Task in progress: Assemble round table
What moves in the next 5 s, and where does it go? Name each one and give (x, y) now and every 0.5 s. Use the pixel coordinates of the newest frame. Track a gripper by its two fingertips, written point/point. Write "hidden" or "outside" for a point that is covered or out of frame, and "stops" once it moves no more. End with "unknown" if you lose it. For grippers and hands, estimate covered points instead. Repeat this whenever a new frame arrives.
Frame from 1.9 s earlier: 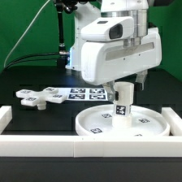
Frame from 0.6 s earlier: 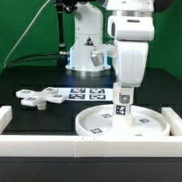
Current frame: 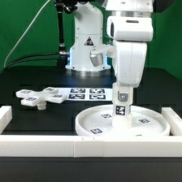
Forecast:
gripper: (123, 99)/(121, 94) (119, 100)/(123, 94) (114, 98)/(128, 95) (113, 97)/(133, 96) (114, 96)/(133, 97) (117, 94)/(131, 98) (120, 93)/(129, 99) (120, 93)/(130, 101) (113, 71)/(129, 75) (103, 65)/(119, 66) (96, 71)/(122, 71)

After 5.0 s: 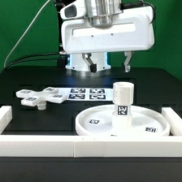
gripper: (96, 71)/(122, 71) (93, 74)/(122, 71) (40, 87)/(68, 83) (33, 88)/(61, 84) (20, 91)/(46, 88) (19, 92)/(46, 90) (21, 95)/(47, 93) (24, 94)/(50, 91) (25, 95)/(51, 92) (25, 98)/(51, 95) (27, 98)/(49, 96)

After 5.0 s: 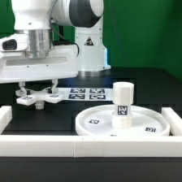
white cross-shaped table base: (40, 97) (43, 96) (100, 73) (135, 59) (133, 65) (129, 71) (127, 74) (126, 77) (126, 78) (125, 78) (124, 78)
gripper: (27, 98)/(49, 96) (34, 97)/(51, 95) (81, 75)/(99, 74) (125, 58)/(146, 57) (124, 59)/(145, 57) (115, 70)/(136, 68) (112, 73)/(133, 71) (113, 77)/(135, 76) (113, 77)/(134, 76) (113, 77)/(134, 76) (114, 77)/(134, 77)

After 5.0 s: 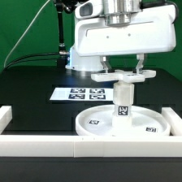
gripper: (114, 77)/(134, 77) (119, 77)/(130, 78) (123, 76)/(125, 78) (124, 76)/(123, 78) (124, 60)/(128, 60) (122, 65)/(138, 65) (119, 65)/(147, 63) (118, 64)/(150, 62) (120, 66)/(148, 63) (125, 71)/(142, 64) (127, 75)/(133, 66)

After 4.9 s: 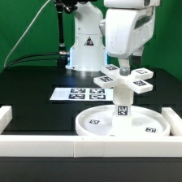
white cylindrical table leg: (123, 101) (123, 101) (123, 101) (123, 101) (123, 101) (122, 101) (117, 101) (118, 101) (119, 101) stops
white round tabletop: (123, 125) (123, 125) (123, 125) (123, 125) (122, 124) (121, 124) (116, 124) (117, 124) (118, 124) stops
white cross-shaped table base: (124, 80) (124, 80) (124, 80) (123, 79) (123, 79) (122, 79) (119, 79) (120, 79) (121, 79) stops
gripper: (127, 74)/(134, 65) (124, 78)/(131, 69) (120, 80)/(127, 70) (118, 82)/(126, 72) (120, 80)/(125, 74) (118, 80)/(126, 74) (108, 79)/(127, 76) (109, 78)/(130, 77) (111, 77)/(130, 80) (114, 77)/(128, 80) (118, 77)/(122, 82)

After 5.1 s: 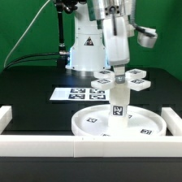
gripper: (119, 77)/(121, 82) (127, 77)/(119, 82) (128, 66)/(119, 72) (125, 68)/(128, 73) (121, 68)/(142, 71) (115, 69)/(146, 68) (111, 70)/(144, 67) (113, 71)/(139, 65) (116, 73)/(132, 66) (116, 79)/(131, 71) (115, 84)/(129, 75)

